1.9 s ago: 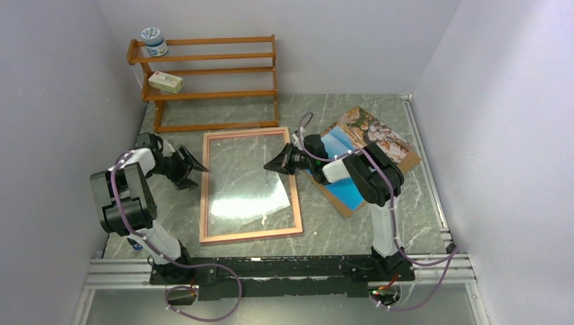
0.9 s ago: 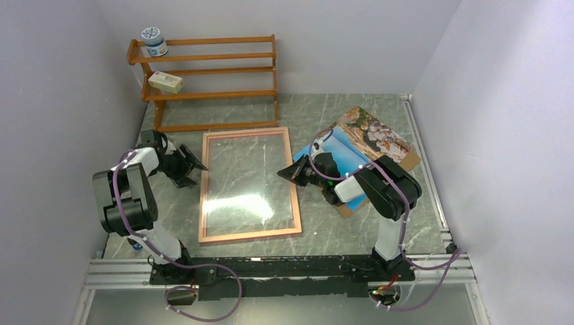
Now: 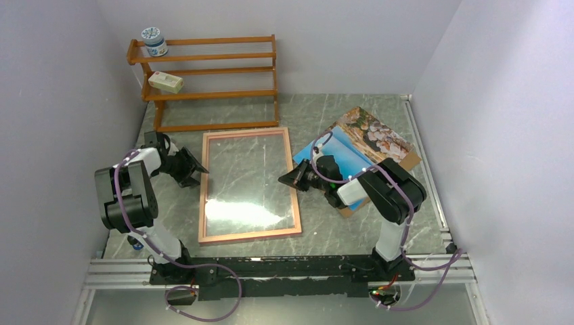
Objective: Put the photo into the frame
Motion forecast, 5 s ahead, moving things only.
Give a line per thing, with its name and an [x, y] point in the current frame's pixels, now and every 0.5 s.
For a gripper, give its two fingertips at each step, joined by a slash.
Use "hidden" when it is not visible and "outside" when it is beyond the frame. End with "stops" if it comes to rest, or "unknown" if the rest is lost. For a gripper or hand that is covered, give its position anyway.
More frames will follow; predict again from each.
robot's left gripper: [199, 182]/[208, 172] [200, 183]/[208, 174] [197, 186]/[209, 174] [192, 185]/[205, 173] [188, 177]/[202, 164] [226, 148]/[242, 140] [283, 141]/[297, 139] [294, 149]/[306, 149] [294, 156]/[305, 156] [299, 159]/[307, 158] [307, 162]/[309, 161]
robot's right gripper: [279, 179]/[279, 179] [278, 182]/[279, 182] [272, 177]/[283, 183] [280, 176]/[295, 182] [299, 165]/[312, 171] [362, 166]/[372, 178] [356, 183]/[365, 194] [353, 187]/[361, 196] stops

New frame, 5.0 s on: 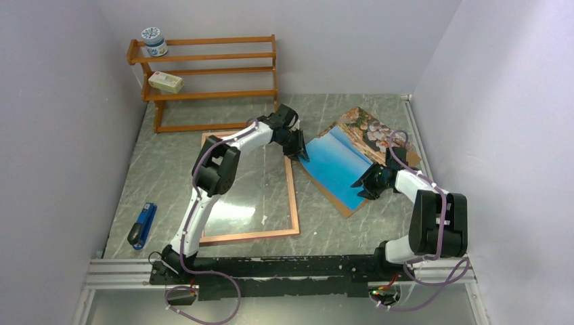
seascape photo with white back: [354, 155] [343, 143] [328, 116] [322, 99] [334, 123] [335, 136] [341, 130] [344, 108] [301, 115] [260, 139] [252, 161]
robot's left gripper: [306, 162]/[309, 161] [307, 146]/[307, 146] [297, 117]/[297, 117] [287, 115]/[287, 115] [290, 119]/[290, 119] [296, 127]/[296, 127] [289, 120]/[301, 141] [291, 113]/[308, 133] [238, 117]/[257, 112] [170, 138]/[193, 125] [173, 151]/[195, 138]
robot's right gripper: [352, 187]/[358, 194] [362, 166]/[373, 177] [364, 115]/[379, 131] [344, 91]/[357, 110] [341, 91]/[351, 111] [346, 112]/[349, 117] [350, 112]/[350, 113] [348, 97]/[348, 98] [305, 98]/[305, 98] [264, 115]/[264, 115] [280, 157]/[280, 157]

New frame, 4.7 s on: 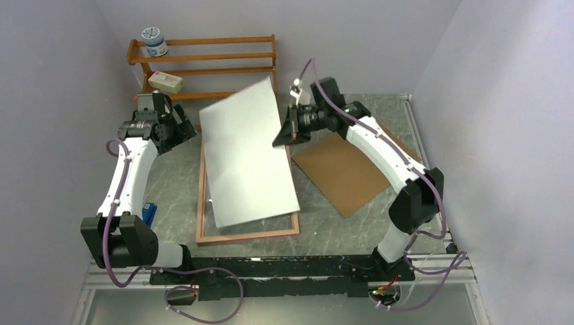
seascape photo with white back: [248, 153] [256, 168] [261, 181] [255, 182] [246, 184] stops
robot's left gripper: [171, 148]/[194, 134] [180, 159]/[200, 146] [180, 170]/[198, 155] [190, 177]/[205, 163] [194, 180]/[208, 166] [196, 179]/[208, 167] [197, 178]/[208, 167] [197, 177]/[209, 166] [195, 180]/[209, 166] [186, 160]/[205, 146] [265, 130]/[284, 128]
robot's right gripper: [274, 144]/[274, 144] [290, 162]/[290, 162] [290, 169]/[294, 172] [289, 172]/[289, 172] [277, 175]/[277, 175] [277, 175]/[277, 175] [278, 177]/[278, 177] [274, 173]/[278, 174] [283, 167]/[293, 170] [342, 163]/[352, 171] [363, 189]/[372, 203]

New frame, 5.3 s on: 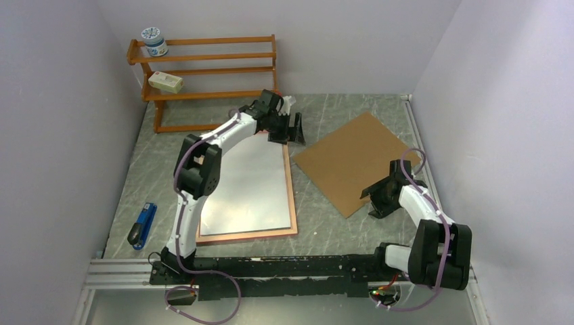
brown backing board: [357, 162] [357, 162] [357, 161] [355, 160] [347, 161] [331, 164] [327, 165] [330, 164] [334, 161] [336, 156] [337, 152]
robot's left gripper: [287, 143]/[304, 143] [298, 148]/[314, 149] [299, 152]/[310, 151] [303, 144]/[312, 143] [291, 153]/[302, 153] [277, 172]/[289, 172] [272, 176]/[289, 174] [275, 178]/[287, 175] [284, 167]/[289, 164] [292, 166]/[295, 164] [292, 160]/[292, 160]
robot's right gripper: [362, 198]/[370, 212] [358, 196]/[365, 211] [349, 194]/[356, 209] [348, 195]/[354, 209] [348, 197]/[354, 210] [347, 197]/[353, 210] [348, 197]/[355, 209] [348, 197]/[355, 209] [352, 196]/[359, 208] [352, 196]/[359, 207] [356, 194]/[368, 210]

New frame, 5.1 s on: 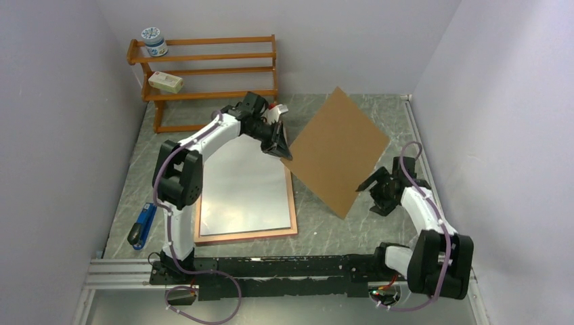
wooden picture frame: [245, 184] [245, 184] [245, 184] [245, 184] [245, 184] [245, 184] [244, 184] [242, 184] [234, 183] stops
seascape photo with white back: [245, 183] [245, 183] [245, 183] [245, 183] [245, 183] [245, 183] [244, 183] [242, 183] [234, 182] stops
brown backing board: [337, 151] [330, 131] [337, 131] [339, 134] [338, 138] [336, 140] [336, 142] [339, 142] [359, 130] [367, 119] [364, 129]
robot's left gripper: [291, 158]/[291, 158] [289, 128]/[289, 128] [307, 137]/[307, 137] [309, 138]/[309, 138] [313, 142]/[313, 142] [315, 144]/[315, 144] [318, 146]/[318, 147] [322, 159]/[327, 167] [314, 147]/[327, 166] [229, 135]/[252, 135] [179, 169]/[198, 158]
robot's right gripper: [358, 190]/[371, 208] [364, 126]/[379, 145] [350, 116]/[365, 136] [351, 108]/[364, 128] [352, 112]/[365, 131] [353, 97]/[365, 116] [350, 114]/[360, 127] [357, 129]/[358, 129] [373, 125]/[373, 126] [382, 118]/[382, 118] [377, 129]/[378, 129]

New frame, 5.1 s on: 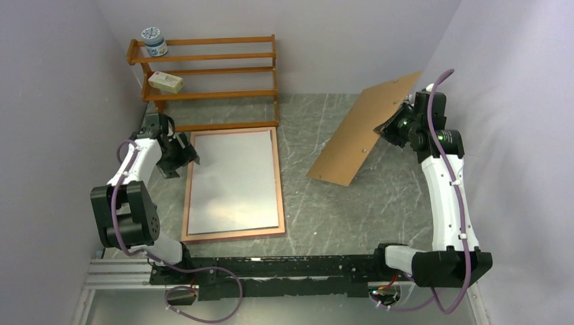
wooden picture frame: [233, 183] [233, 183] [236, 183] [246, 181] [258, 180] [266, 180] stops
seascape photo with white back: [233, 182] [233, 182] [236, 182] [246, 180] [258, 180] [266, 180] stops
brown backing board: [363, 130] [362, 133] [361, 128] [364, 107] [324, 127] [284, 152] [276, 160] [268, 169] stops
robot's left gripper: [180, 175]/[198, 163] [188, 179]/[204, 166] [186, 183]/[202, 171] [200, 178]/[214, 166] [218, 175]/[231, 164] [195, 164]/[211, 153] [200, 169]/[209, 160] [213, 174]/[218, 168] [215, 176]/[219, 171] [215, 175]/[220, 170] [209, 175]/[219, 166]
robot's right gripper: [377, 129]/[377, 130] [376, 130]/[376, 130] [375, 133]/[375, 133] [382, 108]/[382, 108] [358, 115]/[358, 115] [316, 147]/[317, 147] [301, 157]/[301, 158] [295, 158]/[295, 158] [293, 159]/[293, 160] [294, 162]/[294, 162] [296, 157]/[297, 157]

